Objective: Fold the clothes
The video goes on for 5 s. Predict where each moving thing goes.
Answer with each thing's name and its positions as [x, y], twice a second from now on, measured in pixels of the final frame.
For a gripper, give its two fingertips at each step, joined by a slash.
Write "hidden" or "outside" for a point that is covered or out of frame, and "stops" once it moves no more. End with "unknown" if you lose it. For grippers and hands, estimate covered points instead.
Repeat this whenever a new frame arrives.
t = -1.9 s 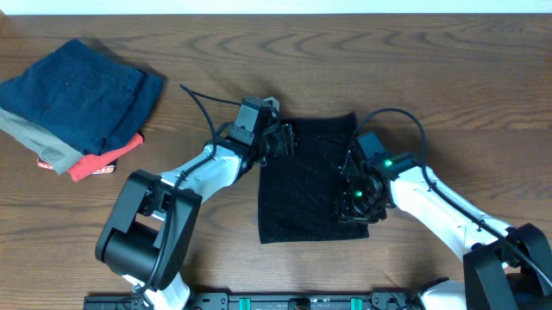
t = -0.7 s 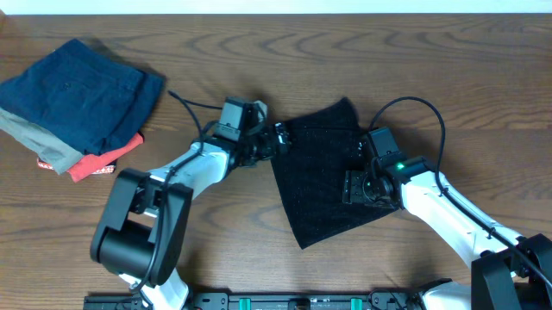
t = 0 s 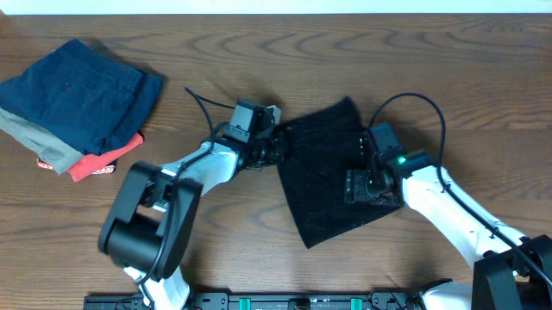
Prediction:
black folded garment: [336, 171] [203, 119] [80, 73] [84, 106] [82, 114] stops
navy blue folded garment: [83, 96] [79, 101] [75, 107] [65, 125] [62, 132] stops
light grey folded garment: [57, 129] [55, 133] [52, 138] [39, 152] [36, 157] stops
red folded garment: [93, 143] [91, 146] [87, 149] [71, 164] [66, 169] stops
red and white patterned garment: [77, 158] [75, 161] [72, 164] [56, 179] [53, 184] stops
robot's left gripper: [290, 150]/[292, 149] [166, 56]/[168, 56] [19, 74]/[21, 72] [23, 129]/[30, 119] [7, 150]/[23, 110] [81, 90]/[115, 61] [162, 163]/[206, 154] [143, 188]/[191, 180] [127, 214]/[177, 210] stops
robot's right gripper: [350, 192]/[381, 195] [365, 176]/[400, 180] [366, 179]/[401, 183] [365, 178]/[402, 182] [363, 178]/[402, 181] [353, 154]/[394, 157] [388, 168]/[429, 181] [403, 163]/[447, 174] [412, 179]/[459, 187] [412, 179]/[458, 188] [415, 178]/[464, 183]

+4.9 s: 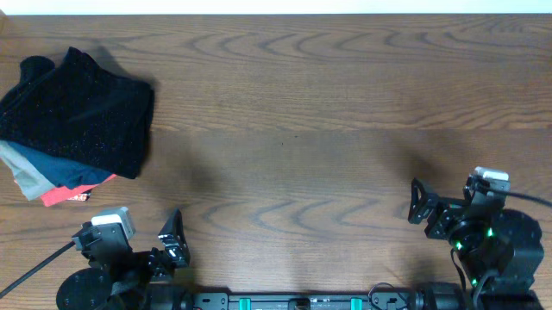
robot's left gripper: [128, 216]/[177, 212] [128, 216]/[178, 212] [128, 216]/[178, 212] [128, 216]/[178, 212] [128, 216]/[178, 212] [126, 224]/[175, 217] [141, 191]/[184, 185] [149, 178]/[190, 173] stops
robot's right gripper: [415, 180]/[462, 187] [409, 170]/[456, 170] [400, 173]/[447, 170] stops

